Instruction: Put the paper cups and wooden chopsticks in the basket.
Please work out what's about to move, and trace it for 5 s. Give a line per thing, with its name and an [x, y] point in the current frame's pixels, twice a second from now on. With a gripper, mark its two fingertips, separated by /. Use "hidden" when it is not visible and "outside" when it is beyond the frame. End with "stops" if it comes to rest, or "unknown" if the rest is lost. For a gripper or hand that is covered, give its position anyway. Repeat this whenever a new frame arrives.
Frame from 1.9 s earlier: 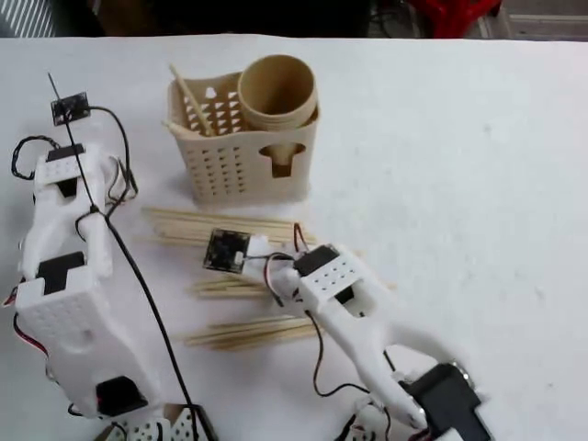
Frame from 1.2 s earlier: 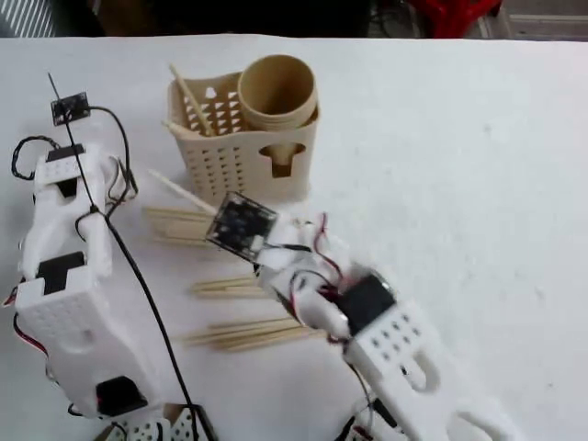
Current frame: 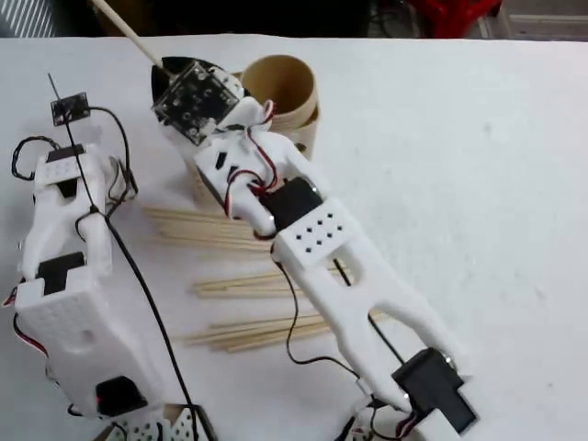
wooden chopstick: [152, 57] [188, 50] [181, 68] [191, 99] [197, 112] stops
wooden chopstick: [274, 277] [274, 277] [274, 277] [274, 277] [274, 277] [274, 277] [274, 277] [274, 277] [274, 277] [273, 274] [272, 263]
wooden chopstick: [296, 319] [296, 319] [296, 319] [296, 319] [296, 319] [296, 319] [296, 319] [296, 319] [296, 318] [294, 310] [288, 283]
wooden chopstick: [311, 288] [311, 288] [311, 288] [311, 288] [311, 288] [311, 288] [311, 288] [311, 288] [311, 288] [309, 280] [305, 250]
wooden chopstick: [312, 331] [312, 331] [312, 331] [312, 331] [312, 331] [312, 331] [312, 331] [312, 331] [312, 331] [312, 324] [312, 300]
wooden chopstick: [268, 331] [268, 331] [268, 331] [268, 331] [268, 331] [268, 331] [268, 331] [268, 330] [265, 325] [265, 317] [272, 295]
right gripper: [153, 65]/[163, 58] [193, 47]/[207, 41] [206, 59]/[232, 46] [221, 98]/[254, 82] [246, 179]/[269, 156] [262, 242]/[275, 216] [273, 289]/[278, 262] [282, 320]/[282, 293] [287, 319]/[286, 294] [285, 337]/[283, 311] [280, 301]/[280, 275]

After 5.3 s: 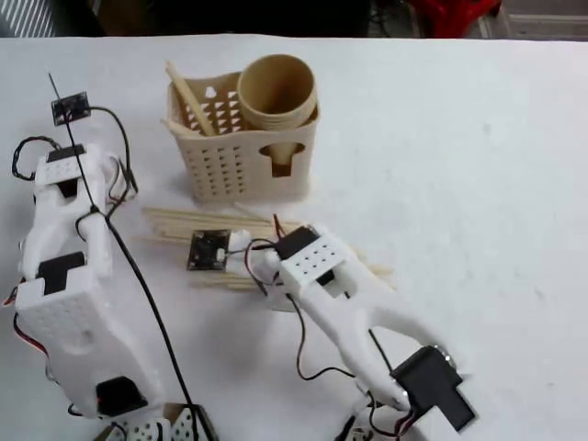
wooden chopstick: [271, 257] [266, 258] [266, 258] [267, 258] [269, 256] [271, 255] [266, 241] [246, 189] [210, 92] [197, 51] [172, 64]
wooden chopstick: [279, 255] [279, 255] [279, 255] [279, 255] [279, 254] [279, 254] [274, 241] [255, 195] [217, 99] [204, 59] hidden
right gripper: [277, 282]/[278, 256] [274, 270]/[279, 244] [272, 270]/[278, 245] [271, 268]/[277, 247] [273, 264]/[277, 249] [274, 259]/[277, 251] [270, 246]/[274, 238] [246, 197]/[254, 189] [202, 92]/[212, 85] [172, 35]/[187, 28] [163, 32]/[187, 20]

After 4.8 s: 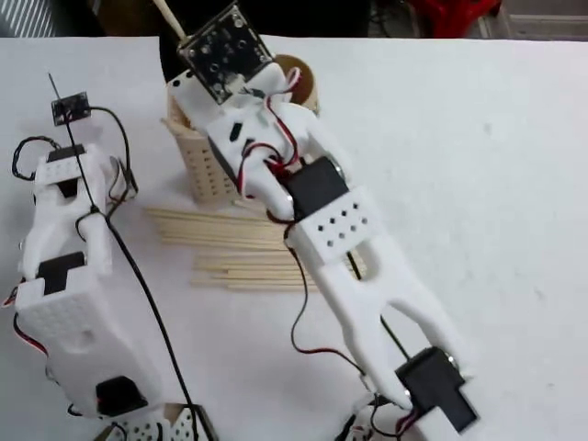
wooden chopstick: [186, 40] [172, 88] [193, 112] stops
wooden chopstick: [193, 50] hidden hidden hidden [218, 133] stops
right gripper: [163, 28]/[177, 19] [168, 45]/[197, 30] [194, 99]/[220, 79] [236, 196]/[251, 172] [271, 281]/[274, 255] [281, 295]/[282, 270] [284, 287]/[284, 265] [285, 283]/[285, 266] [286, 284]/[286, 269] [285, 287]/[285, 272] [284, 290]/[285, 275]

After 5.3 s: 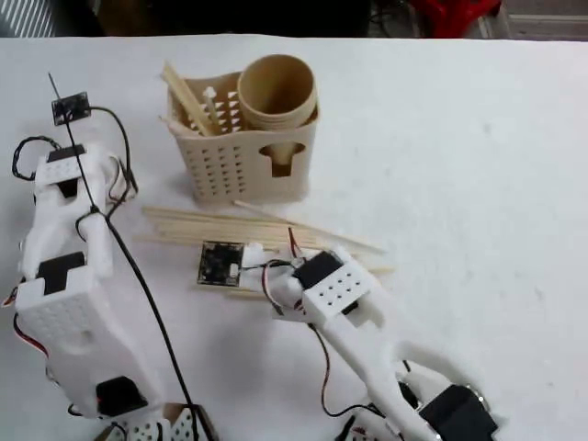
wooden chopstick: [311, 297] [313, 294] [314, 292] [314, 292] [313, 294] [308, 300] [298, 279] stops
wooden chopstick: [277, 289] [278, 287] [279, 286] [279, 285] [279, 285] [279, 292] [278, 273] stops
right gripper: [284, 292]/[285, 277] [282, 292]/[284, 275] [281, 291]/[283, 273] [282, 287]/[284, 270] [280, 286]/[281, 266] [279, 292]/[280, 271] [284, 271]/[287, 256] [285, 266]/[288, 253] stops

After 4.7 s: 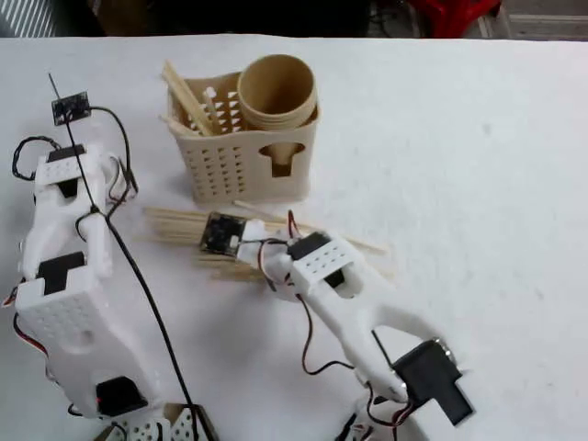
wooden chopstick: [280, 262] [280, 262] [280, 262] [280, 262] [280, 262] [280, 262] [280, 263] [280, 270] [278, 276] stops
wooden chopstick: [310, 227] [310, 227] [310, 227] [309, 228] [306, 231] [300, 233] [290, 238] [282, 257] stops
wooden chopstick: [296, 277] [295, 277] [284, 281] [275, 287] [274, 289] [273, 289] [276, 290] [288, 297] [289, 309] [289, 310] [288, 315]
wooden chopstick: [279, 272] [279, 271] [279, 270] [279, 270] [279, 270] [279, 270] [279, 273] [278, 290] [274, 308] [274, 318] [274, 320]
right gripper: [282, 266]/[287, 249] [282, 263]/[285, 251] [282, 262]/[285, 251] [292, 249]/[299, 231] [302, 236]/[310, 218] [298, 232]/[305, 216] [288, 243]/[294, 225] [278, 289]/[280, 269] [275, 301]/[277, 280] stops

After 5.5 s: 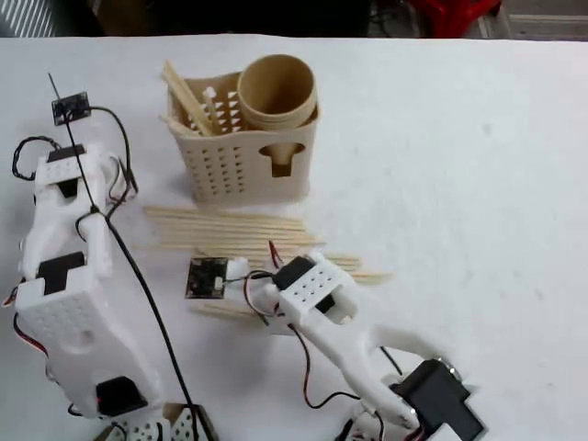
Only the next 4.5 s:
wooden chopstick: [278, 276] [278, 273] [278, 273] [276, 257] [256, 182] [216, 83] [176, 53] [182, 77] [191, 119] [191, 119]
right gripper: [273, 302]/[275, 288] [274, 272]/[279, 257] [266, 284]/[272, 267] [268, 258]/[272, 251] [248, 179]/[255, 173] [206, 78]/[216, 72] [168, 47]/[177, 42] [179, 80]/[187, 76] [189, 91]/[214, 70] [246, 237]/[257, 211]

